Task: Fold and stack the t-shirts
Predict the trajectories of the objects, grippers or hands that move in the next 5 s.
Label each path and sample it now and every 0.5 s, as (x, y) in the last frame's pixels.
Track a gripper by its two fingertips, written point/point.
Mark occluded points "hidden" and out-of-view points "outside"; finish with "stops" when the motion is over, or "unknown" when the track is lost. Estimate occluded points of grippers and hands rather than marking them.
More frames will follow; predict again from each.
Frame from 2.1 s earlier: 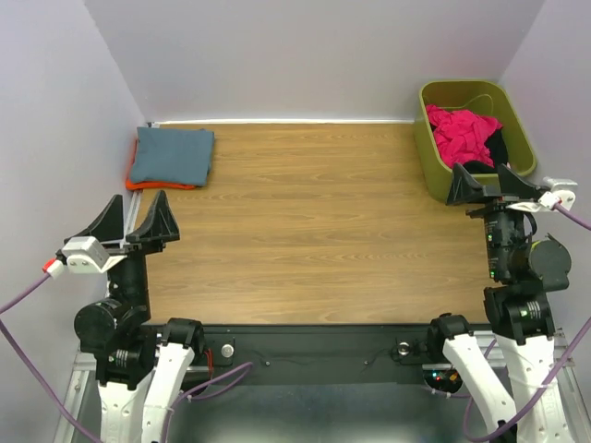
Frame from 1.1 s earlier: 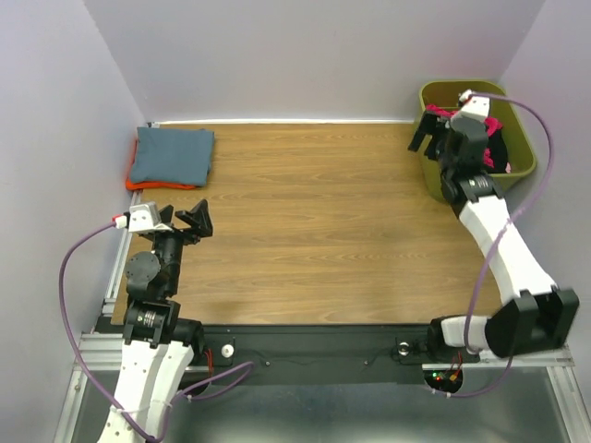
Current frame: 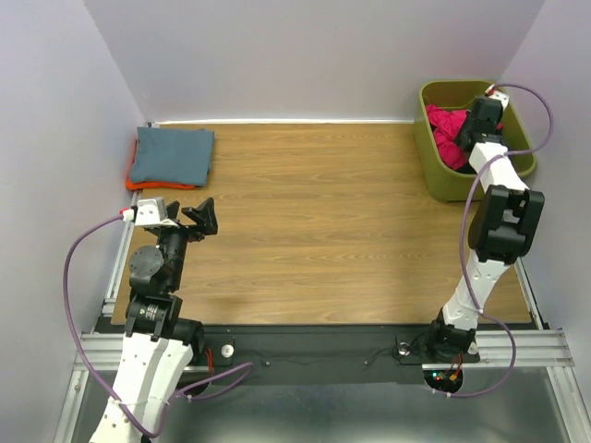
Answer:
pink t-shirt: (463, 137) (469, 105) (391, 152) (301, 224) (305, 229) (305, 229) (305, 229) (305, 229) (292, 217) (286, 212) (287, 211)
robot's left gripper: (179, 201)/(211, 197) (179, 200)/(210, 197) (179, 200)/(211, 198) (183, 200)/(214, 198) (218, 213)/(243, 209) (276, 231)/(301, 229) (294, 241)/(318, 247) (292, 246)/(297, 248) (284, 213)/(285, 213) (254, 175)/(279, 181) (257, 244)/(282, 240)
robot's right gripper: (468, 139)/(468, 139) (487, 64)/(487, 64) (343, 71)/(343, 71) (353, 175)/(372, 175) (353, 206)/(371, 205) (354, 221)/(373, 221) (357, 229)/(375, 228) (356, 252)/(374, 253) (335, 267)/(335, 267) (308, 248)/(320, 246) (353, 230)/(366, 231)

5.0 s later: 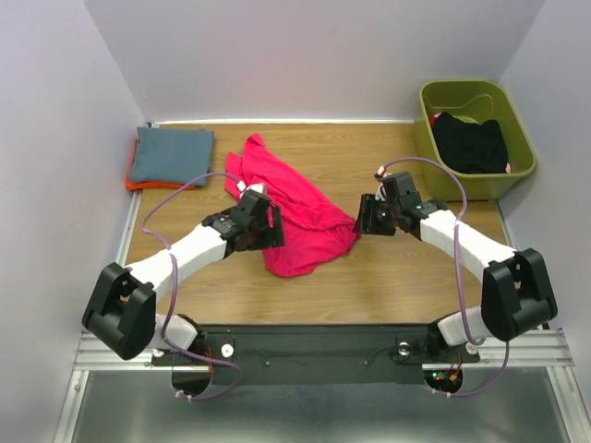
pink t-shirt: (287, 211) (287, 211) (286, 209) (281, 204) (281, 204) (282, 206) (288, 210) (304, 217) (300, 221) stops
robot's left gripper: (257, 244)/(282, 240) (269, 263)/(288, 261) (274, 257)/(274, 257) (270, 224)/(270, 224) (271, 224)/(271, 224) (270, 229)/(270, 229) (255, 242)/(255, 242) (254, 251)/(254, 251) (252, 261)/(252, 261) stops
robot's right gripper: (353, 230)/(366, 231) (352, 233)/(366, 233) (354, 236)/(368, 236) (344, 247)/(353, 247) (331, 233)/(341, 233) (314, 236)/(322, 234) (374, 199)/(374, 199) (382, 234)/(391, 238) (315, 224)/(325, 220) (298, 227)/(306, 220) (300, 229)/(306, 224)

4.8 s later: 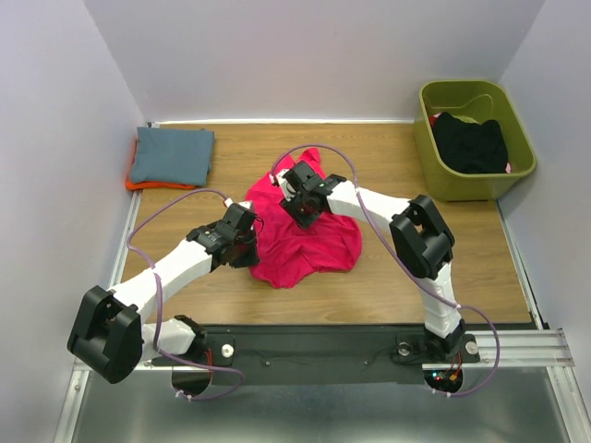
pink t-shirt: (300, 221) (300, 221) (307, 216) (311, 210) (306, 196) (305, 164) (306, 166) (311, 216) (313, 246) (309, 242) (307, 241)
robot's left gripper: (256, 262)/(256, 262) (256, 262)/(256, 262) (250, 259)/(250, 259) (209, 218)/(209, 218) (213, 232)/(213, 232) (185, 119)/(185, 119) (136, 122)/(136, 122) (193, 142)/(193, 142) (228, 213)/(228, 213) (216, 181)/(234, 174) (250, 207)/(266, 203)
robot's right gripper: (299, 226)/(305, 220) (302, 226)/(302, 226) (349, 183)/(349, 183) (425, 200)/(425, 200) (421, 219)/(421, 219) (451, 129)/(451, 129) (537, 107)/(537, 107) (485, 106)/(485, 106) (406, 178)/(406, 178) (398, 157)/(414, 163) (388, 177)/(407, 184)

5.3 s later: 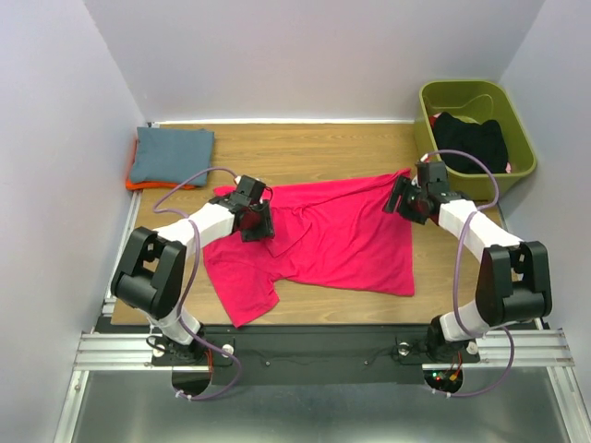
robot's left gripper: (261, 239)/(273, 236) (273, 244)/(276, 243) (271, 226)/(271, 226) (245, 191)/(245, 191) (230, 187)/(230, 187) (219, 198)/(219, 198) (208, 205)/(208, 205) (215, 222)/(215, 222) (217, 225)/(217, 225) stops
robot's right gripper: (384, 208)/(402, 215) (383, 210)/(402, 217) (386, 189)/(404, 195) (389, 174)/(404, 180) (383, 166)/(396, 172) (383, 184)/(386, 186) (392, 201)/(397, 203) (380, 167)/(388, 170) (364, 183)/(371, 184) (369, 184)/(376, 185) (371, 182)/(378, 184)

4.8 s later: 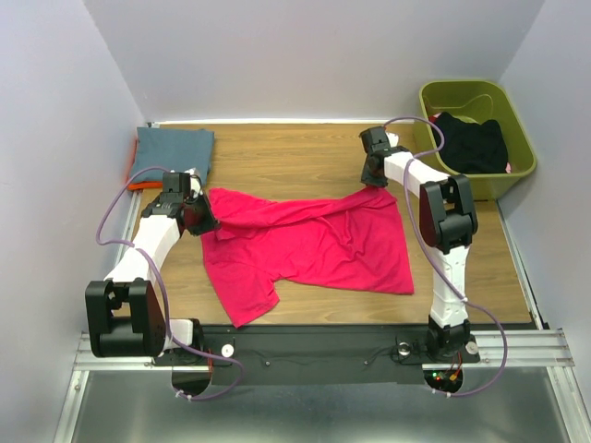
pink t-shirt: (303, 247) (303, 247) (303, 246) (289, 183) (277, 118) (294, 183) (308, 240) (304, 230) stops
robot's left gripper: (219, 226)/(219, 226) (219, 227)/(219, 227) (217, 210)/(217, 210) (196, 105)/(196, 105) (154, 71)/(154, 71) (112, 96)/(112, 96) (203, 133)/(203, 133) (218, 156)/(218, 156) (224, 163)/(224, 163) (227, 170)/(227, 170) (228, 184)/(228, 184)
robot's right gripper: (371, 183)/(378, 184) (373, 182)/(374, 182) (372, 175)/(372, 175) (407, 97)/(407, 97) (465, 65)/(465, 65) (515, 82)/(515, 82) (430, 129)/(430, 129) (399, 161)/(399, 161) (398, 155)/(398, 155) (402, 144)/(402, 144) (398, 157)/(398, 157)

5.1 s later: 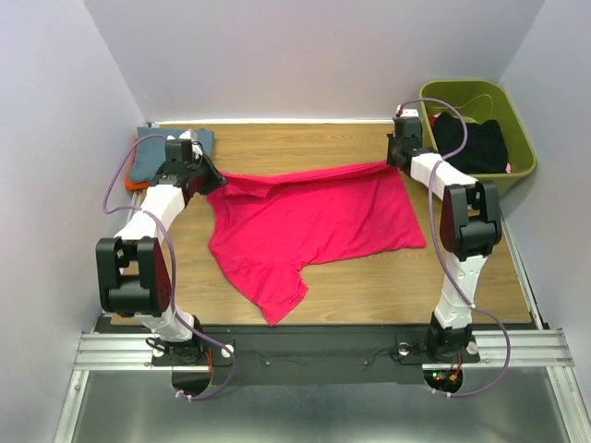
robot's left gripper: (226, 180)/(226, 180) (233, 212)/(233, 212) (211, 193)/(228, 180) (218, 193)/(228, 186) (215, 196)/(215, 196) (217, 185)/(229, 176) (221, 211)/(229, 207) (231, 252)/(234, 250) (219, 252)/(226, 245) (211, 258)/(229, 247) (222, 268)/(236, 261)
robot's right gripper: (398, 158)/(398, 158) (397, 175)/(397, 175) (392, 161)/(403, 163) (383, 160)/(391, 161) (390, 170)/(395, 173) (388, 175)/(398, 178) (405, 193)/(412, 197) (413, 238)/(418, 241) (423, 241)/(429, 246) (417, 237)/(436, 251) (416, 239)/(436, 254)

